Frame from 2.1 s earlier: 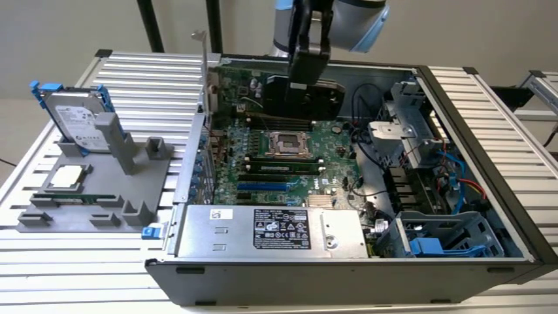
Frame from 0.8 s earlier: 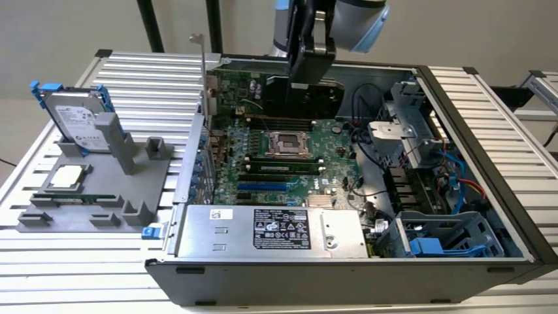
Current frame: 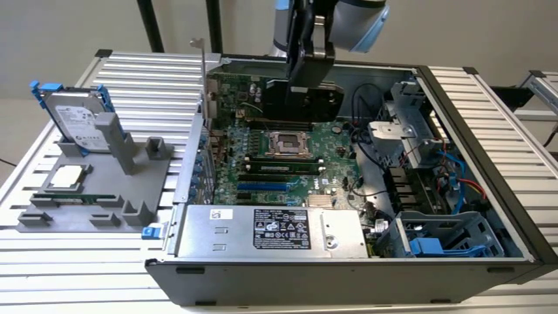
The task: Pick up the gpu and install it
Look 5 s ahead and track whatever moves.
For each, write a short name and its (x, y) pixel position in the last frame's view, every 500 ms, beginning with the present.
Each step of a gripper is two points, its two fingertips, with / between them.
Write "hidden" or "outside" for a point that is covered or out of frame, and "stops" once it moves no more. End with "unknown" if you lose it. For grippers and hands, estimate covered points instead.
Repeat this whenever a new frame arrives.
green graphics card with black cooler: (272, 93) (272, 96) (271, 98) (272, 100) (273, 103) (274, 106) (276, 111) (277, 114) (278, 117) (279, 120) (279, 122)
robot gripper: (299, 91)/(299, 85) (299, 93)/(299, 88) (298, 95)/(298, 90) (298, 96)/(298, 92) (299, 99)/(299, 94) (301, 103)/(301, 98) (302, 107)/(302, 102) (303, 111)/(303, 106) (304, 114)/(304, 108) (305, 117)/(305, 111) (305, 119)/(305, 114)

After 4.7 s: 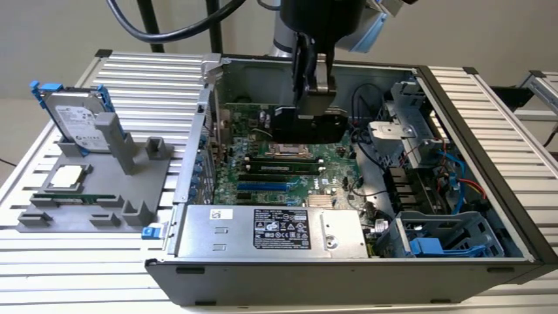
green graphics card with black cooler: (279, 121) (279, 123) (279, 124) (280, 126) (280, 127) (279, 130) (279, 132) (279, 134) (281, 136) (282, 139) (286, 140)
robot gripper: (305, 118)/(305, 113) (305, 119)/(305, 114) (306, 121)/(306, 116) (306, 123)/(306, 118) (306, 125)/(306, 120) (305, 127)/(305, 122) (305, 129)/(305, 124) (305, 132)/(305, 127) (305, 135)/(305, 129) (307, 137)/(307, 132) (310, 138)/(310, 133)

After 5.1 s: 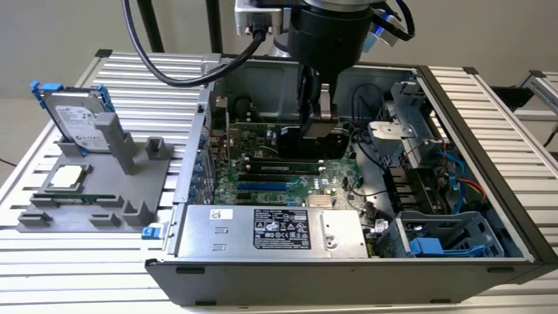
green graphics card with black cooler: (287, 140) (290, 142) (293, 144) (296, 146) (297, 147) (299, 148) (299, 148) (299, 149) (299, 150) stops
robot gripper: (310, 139)/(310, 133) (314, 140)/(314, 135) (317, 142)/(317, 137) (319, 145)/(319, 140) (321, 147)/(321, 141) (322, 148)/(322, 143) (323, 148)/(323, 143) (323, 149)/(323, 143) (323, 150)/(323, 144) (322, 152)/(322, 147) (321, 154)/(321, 149)

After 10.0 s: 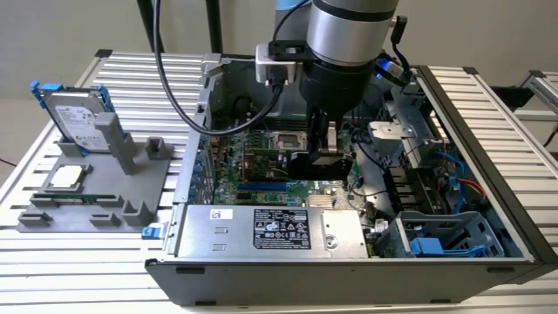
robot gripper: (319, 165)/(319, 160) (318, 165)/(318, 160) (317, 165)/(317, 160) (316, 166)/(316, 160) (315, 166)/(315, 160) (313, 165)/(313, 160) (311, 165)/(311, 160) stops

